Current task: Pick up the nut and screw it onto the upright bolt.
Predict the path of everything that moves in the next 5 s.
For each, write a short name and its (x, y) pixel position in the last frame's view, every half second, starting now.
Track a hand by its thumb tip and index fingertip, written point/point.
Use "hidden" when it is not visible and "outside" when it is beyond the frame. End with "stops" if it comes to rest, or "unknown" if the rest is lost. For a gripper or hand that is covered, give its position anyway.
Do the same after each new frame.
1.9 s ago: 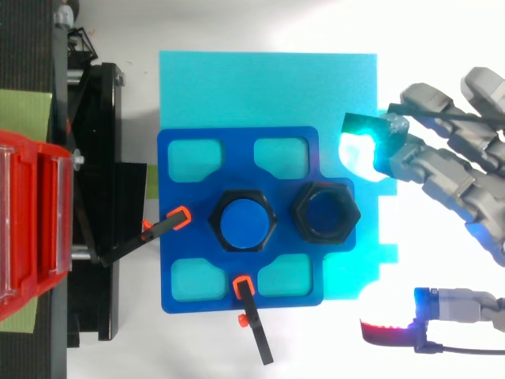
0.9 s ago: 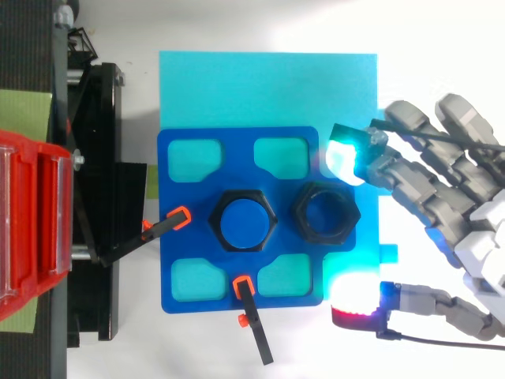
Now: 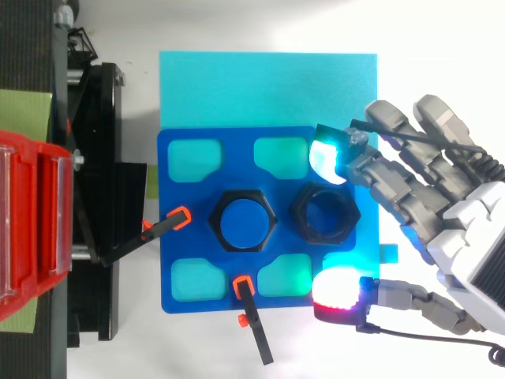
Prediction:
black hex nut: (326, 212) (326, 212) (324, 208) (318, 207) (317, 209) (317, 212) (316, 215) stops
five-fingered robot hand: (330, 274)/(322, 172) (330, 264)/(324, 173) (334, 246)/(327, 168) (330, 243)/(321, 166) (327, 245)/(319, 166) (328, 254)/(319, 169) (328, 263)/(320, 173) (319, 264)/(305, 173) (316, 258)/(301, 168) (317, 264)/(300, 175) (318, 255)/(300, 175)

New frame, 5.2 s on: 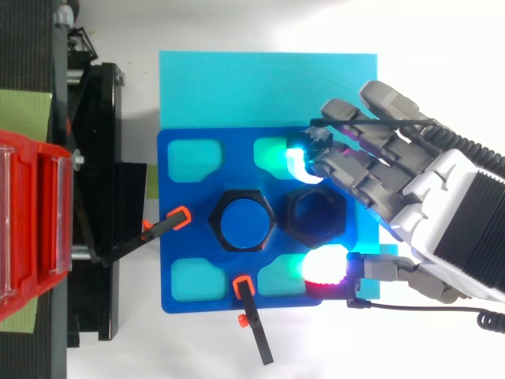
black hex nut: (315, 216) (316, 218) (367, 189) (373, 176) (269, 225) (235, 240) (243, 229) (245, 223) stops
five-fingered robot hand: (319, 252)/(301, 175) (322, 253)/(300, 177) (378, 229)/(347, 142) (390, 222)/(351, 123) (289, 271)/(242, 171) (256, 283)/(206, 190) (261, 268)/(214, 182) (262, 260)/(217, 178) (262, 254)/(218, 173) stops

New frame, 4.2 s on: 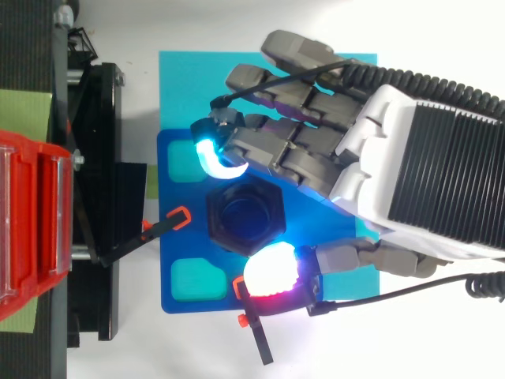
black hex nut: (246, 216) (247, 219) (248, 222) (248, 224) (248, 224) (247, 223) (245, 224) (243, 226) stops
five-fingered robot hand: (263, 251)/(219, 171) (265, 254)/(220, 174) (267, 256)/(221, 177) (269, 258)/(222, 180) (270, 256)/(223, 178) (271, 254)/(224, 176) (273, 252)/(226, 176) (277, 249)/(230, 178) (281, 248)/(229, 171) (285, 245)/(217, 154) (282, 252)/(210, 153)

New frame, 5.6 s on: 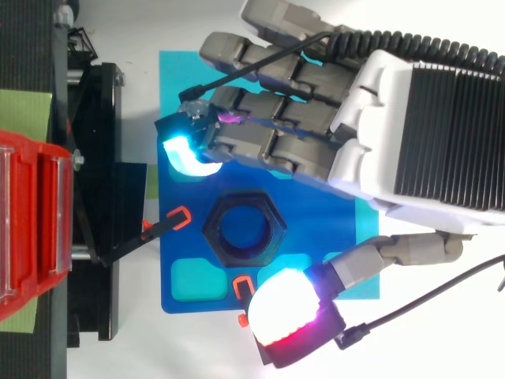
five-fingered robot hand: (271, 282)/(191, 168) (268, 288)/(198, 187) (266, 291)/(204, 202) (266, 283)/(213, 202) (269, 264)/(230, 195) (272, 245)/(247, 187) (276, 231)/(260, 176) (285, 217)/(255, 147) (281, 222)/(209, 133) (244, 301)/(170, 213) (247, 303)/(178, 220)

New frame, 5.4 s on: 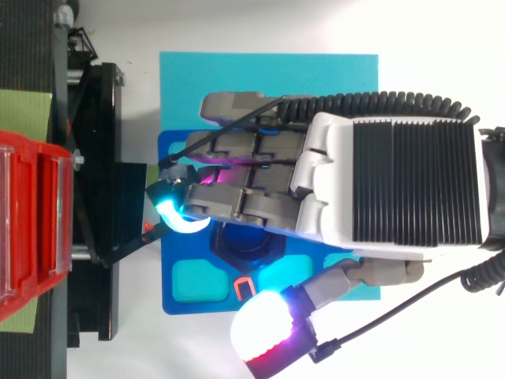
five-fingered robot hand: (249, 305)/(184, 226) (257, 281)/(201, 211) (265, 258)/(218, 195) (271, 229)/(238, 177) (281, 197)/(231, 140) (274, 207)/(200, 141) (255, 263)/(172, 196) (252, 285)/(177, 228) (260, 276)/(195, 233) (263, 256)/(206, 206) (272, 232)/(232, 186)

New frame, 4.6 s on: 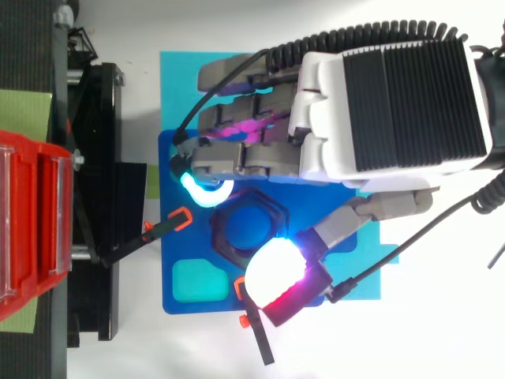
five-fingered robot hand: (264, 252)/(208, 200) (275, 227)/(238, 182) (284, 202)/(239, 155) (290, 188)/(237, 138) (285, 213)/(216, 162) (279, 239)/(196, 185) (275, 258)/(185, 203) (275, 252)/(210, 198) (273, 244)/(225, 192) (272, 235)/(231, 189) (277, 223)/(244, 184)

